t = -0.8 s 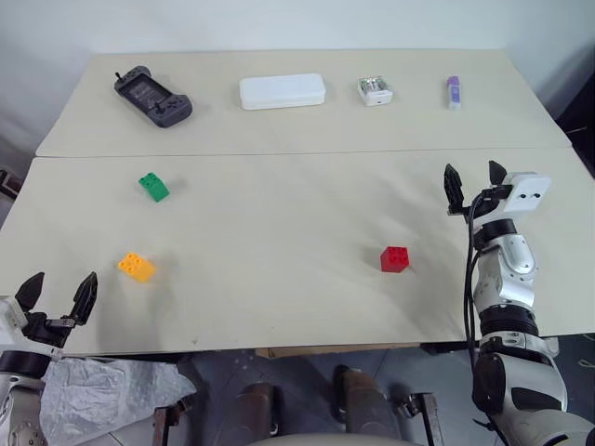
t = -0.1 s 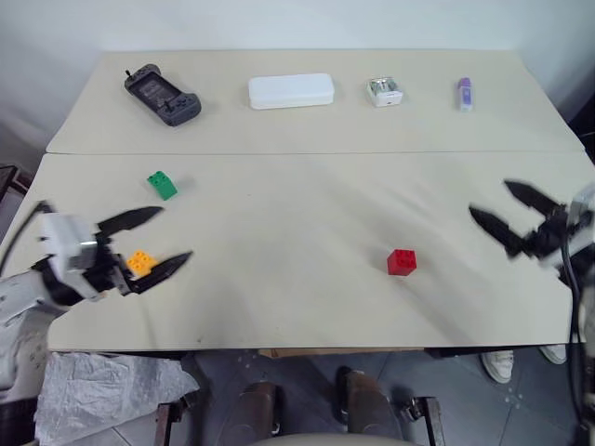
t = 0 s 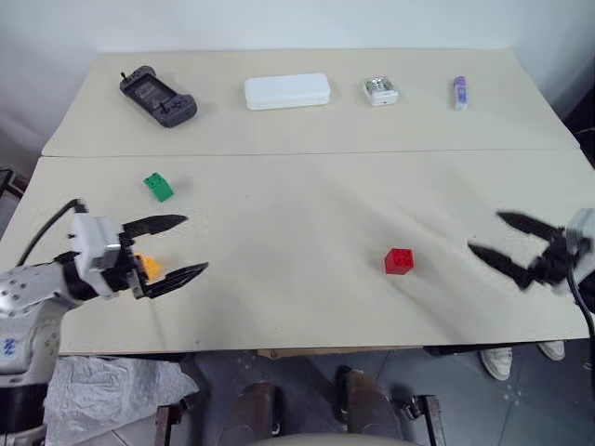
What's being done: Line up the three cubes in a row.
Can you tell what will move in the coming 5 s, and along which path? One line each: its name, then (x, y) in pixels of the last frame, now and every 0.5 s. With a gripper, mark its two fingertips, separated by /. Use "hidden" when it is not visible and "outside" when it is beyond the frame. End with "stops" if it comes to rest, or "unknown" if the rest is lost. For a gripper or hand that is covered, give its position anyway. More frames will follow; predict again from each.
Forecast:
red cube: (399, 261) (401, 261) (385, 248) (355, 240) (342, 240) (348, 240) (346, 240) (343, 241) (348, 240) (353, 240) (355, 240)
green cube: (158, 187) (161, 185) (159, 185) (154, 187) (152, 188) (163, 184) (156, 186) (168, 198) (222, 219) (276, 240) (292, 241)
left gripper: (188, 218)/(209, 264) (214, 238)/(226, 285) (224, 245)/(233, 293) (223, 243)/(234, 291) (144, 242)/(172, 279) (78, 230)/(118, 250) (110, 191)/(145, 208) (166, 183)/(191, 202) (222, 206)/(237, 226) (279, 229)/(284, 250) (296, 230)/(298, 252)
right gripper: (467, 244)/(496, 213) (426, 268)/(434, 231) (387, 261)/(390, 232) (357, 253)/(359, 227) (363, 248)/(364, 210) (377, 247)/(382, 202) (379, 253)/(388, 207) (386, 261)/(396, 214) (403, 272)/(412, 226) (420, 283)/(428, 237) (417, 283)/(424, 237)

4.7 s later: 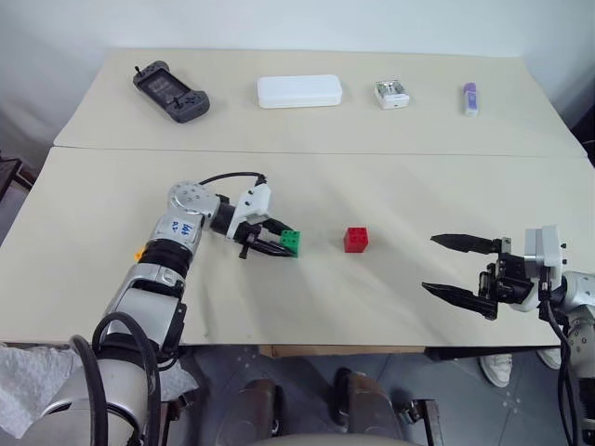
red cube: (355, 240) (355, 240) (354, 240) (350, 239) stops
green cube: (289, 243) (294, 240) (298, 236) (294, 237) (286, 239) (296, 238) (286, 240) (290, 239) stops
yellow cube: (150, 257) (149, 258) (148, 259) hidden (136, 270) (146, 263) (135, 271) (192, 249) (228, 236) stops
left gripper: (294, 232)/(296, 255) (298, 228)/(300, 250) (302, 224)/(305, 246) (293, 213)/(289, 250) (136, 177)/(164, 216) (50, 295)/(88, 313) (122, 264)/(154, 282) (184, 239)/(200, 259) (224, 225)/(232, 246) (212, 226)/(219, 256) (184, 230)/(193, 269)
right gripper: (421, 283)/(430, 238) (414, 283)/(421, 236) (406, 282)/(413, 235) (401, 282)/(405, 234) (365, 262)/(369, 215) (348, 271)/(346, 219) (357, 278)/(356, 229) (371, 274)/(375, 226) (383, 274)/(393, 227) (390, 272)/(400, 225) (397, 267)/(406, 220)

